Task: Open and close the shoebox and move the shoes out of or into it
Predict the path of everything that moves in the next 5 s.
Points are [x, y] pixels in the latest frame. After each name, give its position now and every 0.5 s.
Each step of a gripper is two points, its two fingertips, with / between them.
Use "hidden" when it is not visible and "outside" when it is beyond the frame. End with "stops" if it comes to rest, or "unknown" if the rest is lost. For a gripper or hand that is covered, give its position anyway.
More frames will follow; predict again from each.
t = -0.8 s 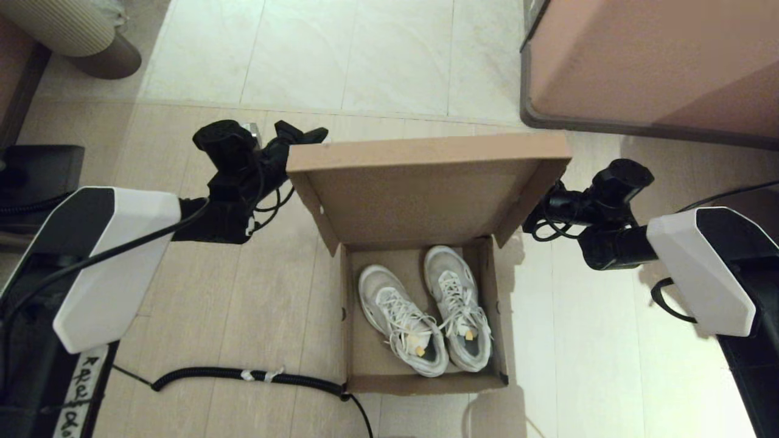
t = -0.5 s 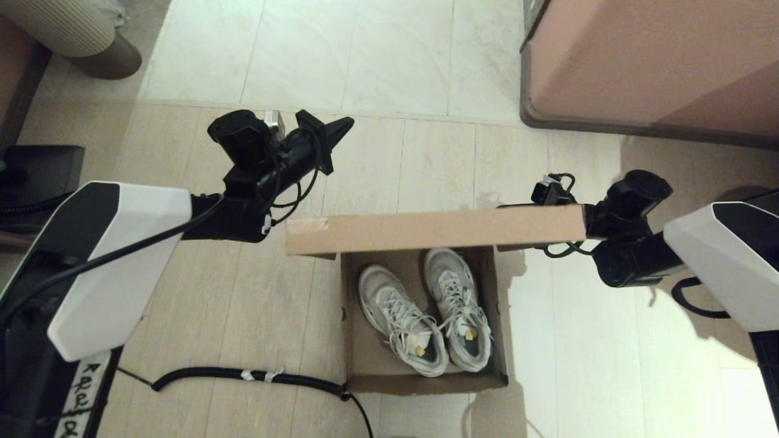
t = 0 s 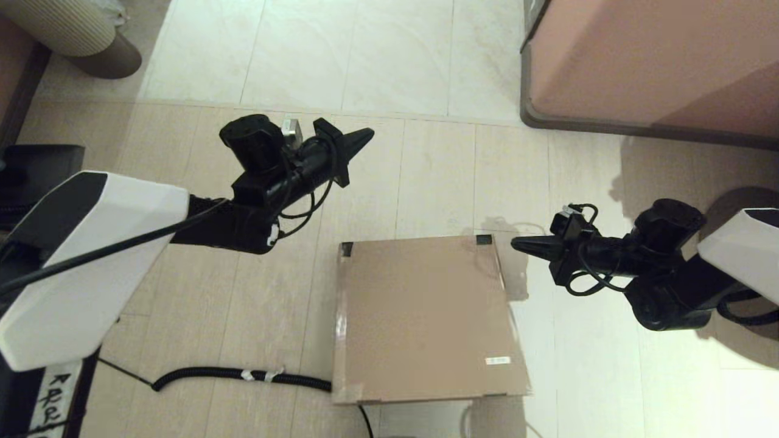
robot's left gripper: [377, 139]/[377, 138] [362, 163]/[363, 162] [304, 257]/[305, 257] [314, 256]/[316, 256] [328, 261]/[330, 260] [351, 253]/[352, 253] [323, 258]/[325, 258] [332, 292]/[334, 292] [351, 293]/[352, 293] [350, 264]/[351, 264] [350, 240]/[352, 240]
robot's right gripper: [515, 239]/[514, 241] [559, 180]/[558, 182] [562, 224]/[563, 225] [527, 265]/[528, 265] [516, 286]/[518, 286] [525, 305]/[527, 305] [526, 312]/[528, 312] [527, 327]/[528, 327] [519, 322]/[521, 322] [513, 303]/[514, 303] [509, 278]/[510, 278]

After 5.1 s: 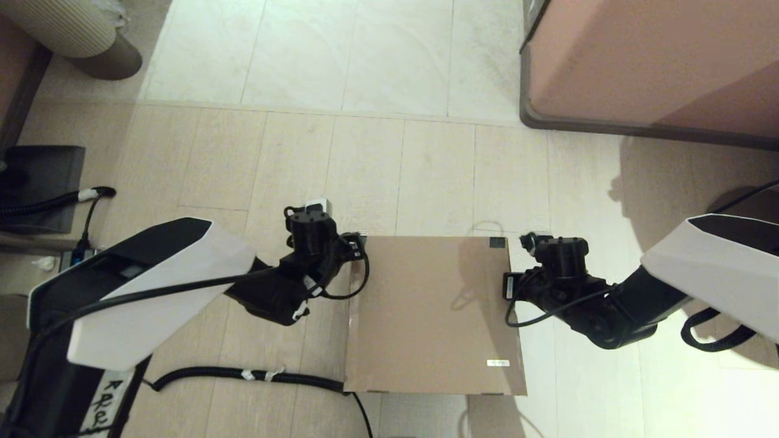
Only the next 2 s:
robot's left gripper: [349, 237]/[350, 237] [304, 211]/[305, 211] [87, 211]/[89, 211] [37, 432]/[41, 432] outside
robot's right gripper: [509, 275]/[511, 275] [560, 257]/[562, 258] [739, 242]/[742, 242] outside outside

